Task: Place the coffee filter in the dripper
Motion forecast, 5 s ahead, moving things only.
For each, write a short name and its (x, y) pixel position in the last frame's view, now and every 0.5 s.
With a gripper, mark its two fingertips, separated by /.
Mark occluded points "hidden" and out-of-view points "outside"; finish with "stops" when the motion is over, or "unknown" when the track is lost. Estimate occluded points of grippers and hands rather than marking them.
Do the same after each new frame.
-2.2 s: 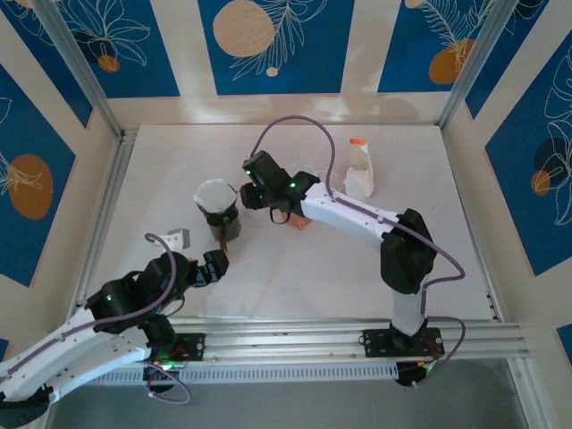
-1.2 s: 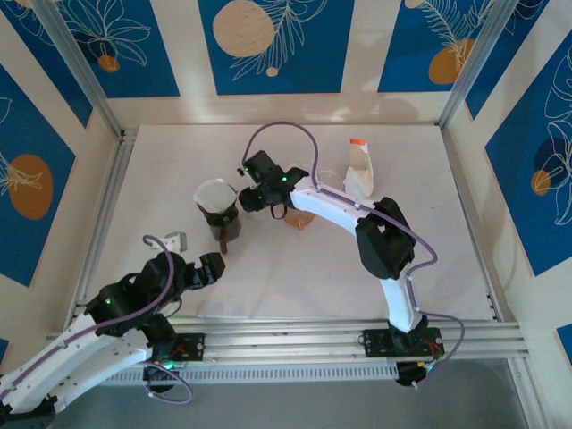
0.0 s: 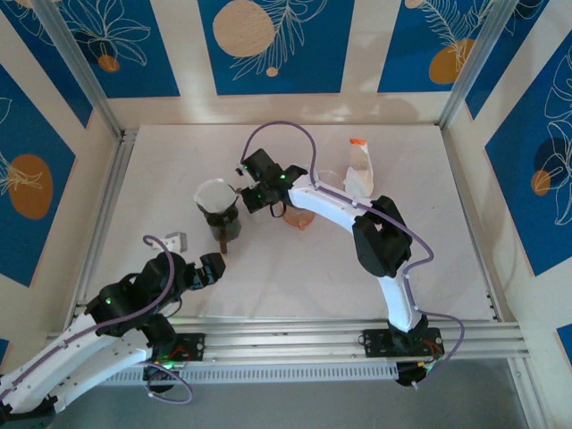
orange carafe with lined dripper: (301, 196) (301, 196) (301, 196) (301, 196) (301, 196) (301, 196) (301, 196) (301, 196) (301, 198) (298, 204) (295, 210)
clear glass carafe with wooden handle: (266, 189) (266, 195) (275, 220) (292, 253) (302, 270) stops
clear dripper: (327, 186) (327, 186) (327, 186) (327, 186) (327, 186) (327, 186) (327, 186) (327, 186) (327, 187) (322, 190) (324, 201)
robot's left gripper: (191, 265)/(220, 258) (191, 265)/(220, 258) (191, 265)/(220, 258) (193, 266)/(222, 259) (200, 271)/(225, 265) (204, 270)/(232, 263) stops
robot's right gripper: (249, 200)/(251, 199) (248, 203)/(248, 202) (259, 222)/(260, 222) (284, 257)/(285, 256) (291, 273)/(300, 269) (327, 224)/(342, 225) (339, 193)/(349, 201) (334, 186)/(342, 195) (337, 194)/(339, 195) (336, 195)/(337, 196) (329, 198)/(330, 199)

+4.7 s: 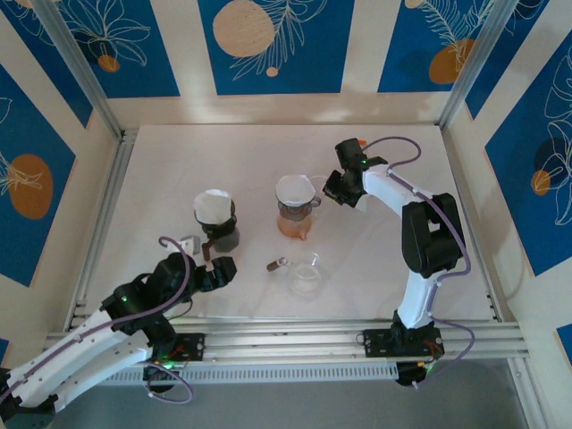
orange carafe with lined dripper: (296, 207) (294, 213) (292, 218) stops
clear dripper: (319, 192) (327, 206) (334, 220) (334, 232) (329, 242) (320, 248) (310, 253) stops
robot's right gripper: (330, 197)/(332, 198) (331, 203)/(333, 204) (343, 220)/(345, 221) (363, 230)/(365, 231) (346, 243)/(348, 243) (328, 248)/(330, 248) (327, 252)/(329, 252) (319, 253)/(332, 255) (329, 243)/(348, 245) (318, 253)/(332, 253) (314, 252)/(329, 252)

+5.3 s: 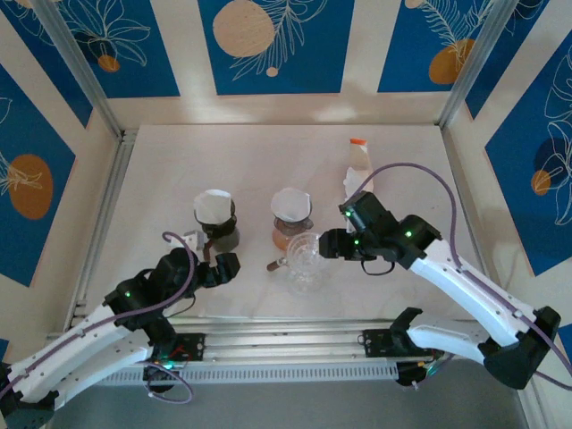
white paper coffee filter: (356, 189) (356, 189) (356, 189) (357, 189) (360, 191) (362, 202) (338, 230) (321, 251) (316, 253) (312, 252) (308, 250)
robot's left gripper: (208, 264)/(236, 258) (210, 265)/(238, 260) (211, 266)/(239, 261) (212, 265)/(240, 260) (213, 265)/(240, 260) (217, 262)/(244, 259) (220, 261)/(248, 261) (226, 260)/(253, 260) (247, 250)/(272, 252) (254, 245)/(277, 248) (261, 244)/(284, 247)
robot's right gripper: (324, 247)/(344, 247) (347, 208)/(362, 209) (356, 198)/(367, 197) (359, 190)/(368, 189) (365, 190)/(365, 190) (371, 205)/(372, 205) (341, 228)/(342, 228) (330, 254)/(330, 254) (319, 247)/(330, 249) (321, 242)/(322, 242) (319, 242)/(320, 242)

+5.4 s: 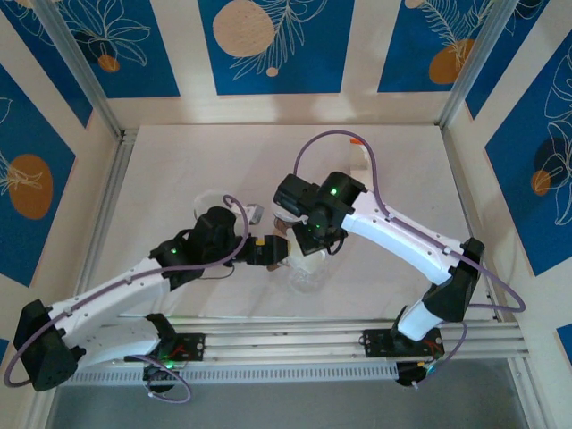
robot's right gripper: (316, 243)/(317, 243) (319, 243)/(320, 242) (317, 240)/(330, 235) (326, 242)/(327, 241) (325, 244)/(326, 243) (321, 243)/(327, 240) (327, 243)/(340, 239) (326, 246)/(338, 243) (316, 252)/(337, 246) (318, 261)/(339, 256) (318, 261)/(339, 256)

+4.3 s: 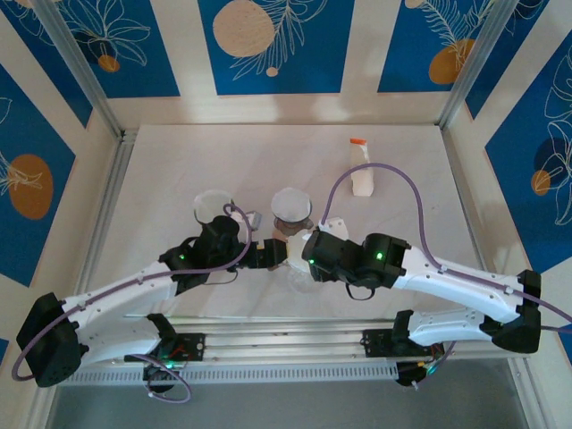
robot's right gripper: (318, 262)/(338, 256) (318, 261)/(339, 256) (318, 260)/(340, 254) (312, 240)/(335, 234) (312, 237)/(335, 232) (311, 236)/(336, 231) (311, 234)/(333, 229) (313, 233)/(334, 230) (318, 230)/(342, 227) (328, 230)/(352, 229) (330, 228)/(355, 228)

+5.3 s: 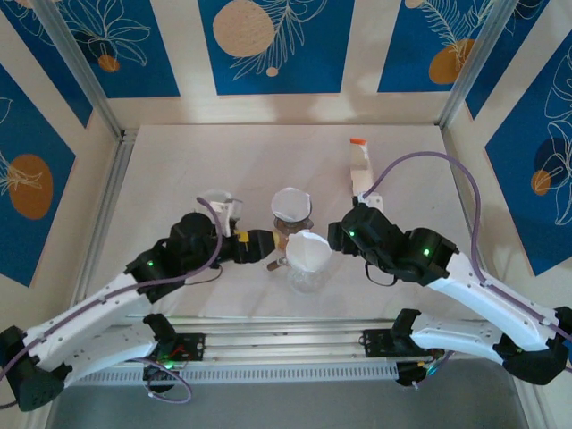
dark green carafe with lined dripper: (217, 221) (217, 221) (217, 221) (217, 221) (221, 221) (234, 223) stops
robot's left gripper: (256, 235)/(277, 236) (181, 209)/(200, 203) (175, 231)/(175, 231) (191, 230)/(191, 230) (205, 226)/(205, 226) (222, 228)/(222, 228) (178, 218)/(189, 207) (145, 228)/(171, 208) (143, 219)/(175, 209) (150, 213)/(182, 207) (157, 204)/(188, 200)
robot's right gripper: (335, 229)/(359, 228) (337, 232)/(361, 231) (343, 236)/(367, 235) (345, 236)/(369, 236) (345, 236)/(368, 236) (343, 238)/(367, 238) (350, 223)/(386, 228) (380, 207)/(414, 222) (376, 210)/(410, 223) (370, 212)/(403, 222) (379, 202)/(410, 214)

